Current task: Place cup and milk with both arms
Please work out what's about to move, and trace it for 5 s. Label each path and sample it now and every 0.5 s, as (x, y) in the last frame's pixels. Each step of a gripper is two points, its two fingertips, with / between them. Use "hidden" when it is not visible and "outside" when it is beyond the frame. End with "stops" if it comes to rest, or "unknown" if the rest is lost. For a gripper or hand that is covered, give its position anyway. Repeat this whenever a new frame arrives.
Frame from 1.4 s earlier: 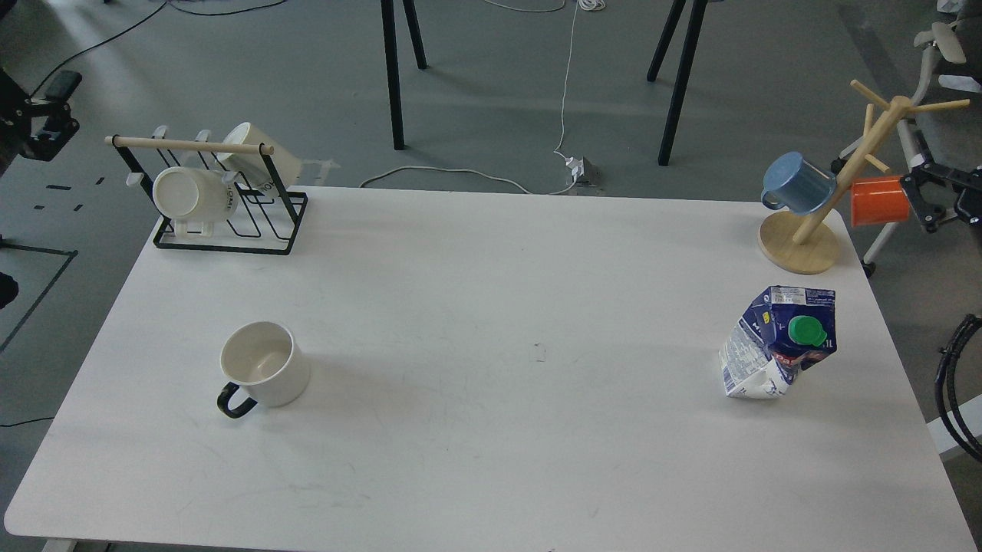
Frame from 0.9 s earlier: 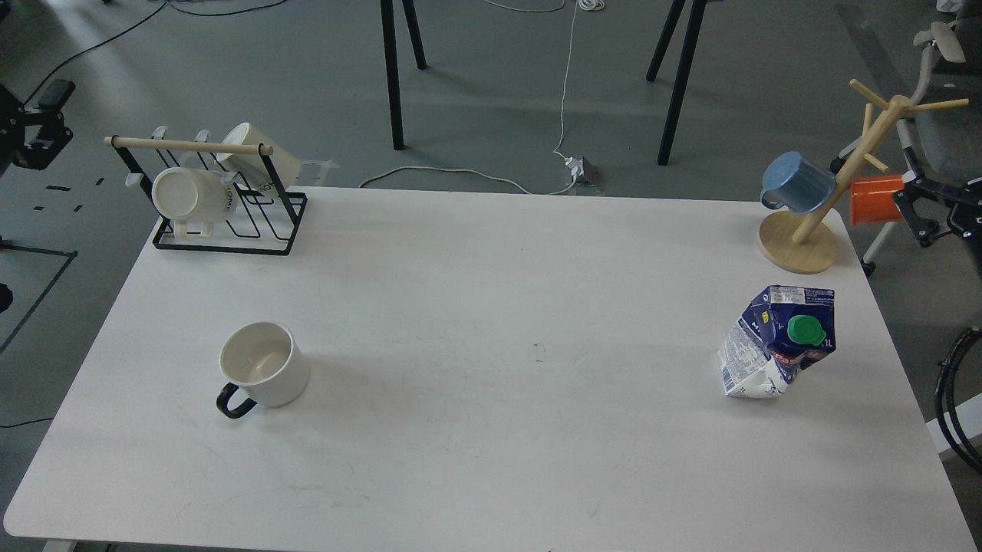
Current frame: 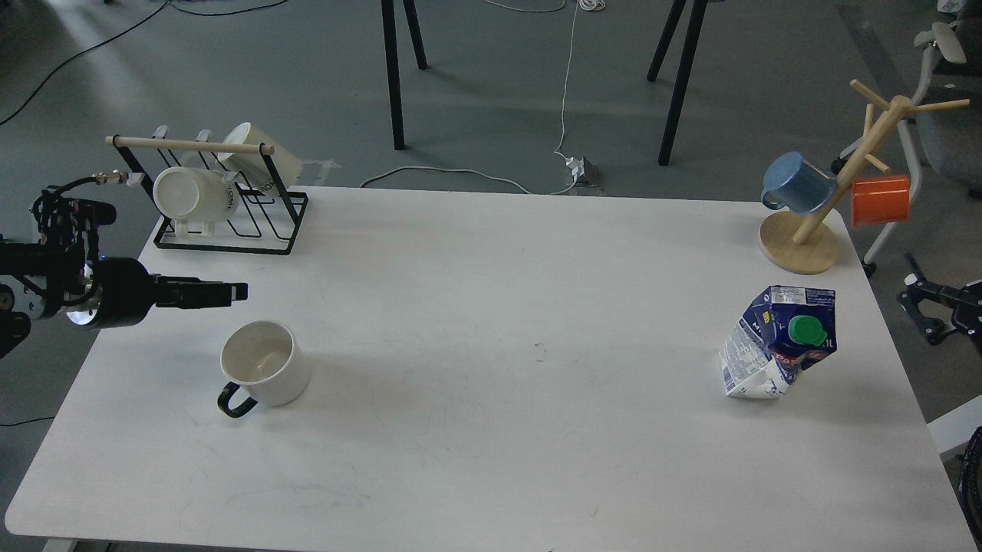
white cup with black handle: (264, 366) (262, 367) (258, 369) (306, 333) (436, 358) (475, 363) (488, 363) stops
robot's left gripper: (238, 297)/(189, 295) (234, 371)/(188, 363) (234, 374)/(234, 374) (281, 322)/(281, 322) (437, 349)/(437, 349) (468, 347)/(441, 329) (444, 220)/(413, 226) (136, 89)/(188, 143) (145, 110)/(193, 164) (152, 146)/(196, 198) (150, 161)/(193, 214)
robot's right gripper: outside/(907, 262) outside/(900, 266) outside/(900, 275) outside/(901, 276) outside/(905, 271) outside/(905, 274) outside/(918, 299) (917, 389)/(842, 414) (827, 406)/(760, 428) (812, 366)/(744, 386) (767, 350)/(745, 357)

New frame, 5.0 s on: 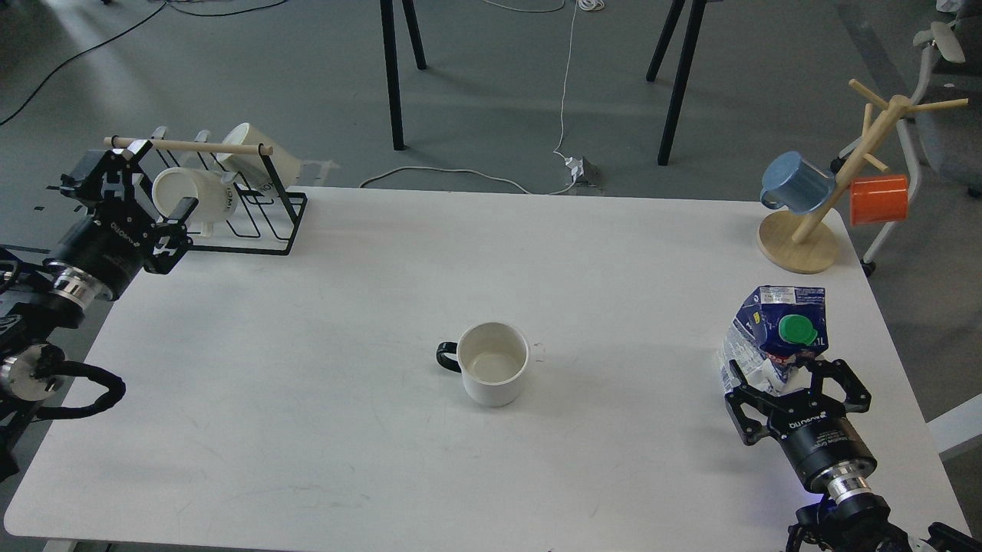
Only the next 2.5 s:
blue and white milk carton with green cap: (772, 340) (698, 325) (628, 334) (606, 343) stops
robot's left gripper: (150, 162)/(193, 214) (152, 176)/(194, 227) (165, 183)/(202, 235) (164, 190)/(200, 242) stops
robot's right gripper: (766, 351)/(746, 357) (705, 334)/(691, 339) (626, 344)/(612, 351) (609, 349)/(589, 359) (637, 351)/(578, 381) (732, 390)/(672, 425)

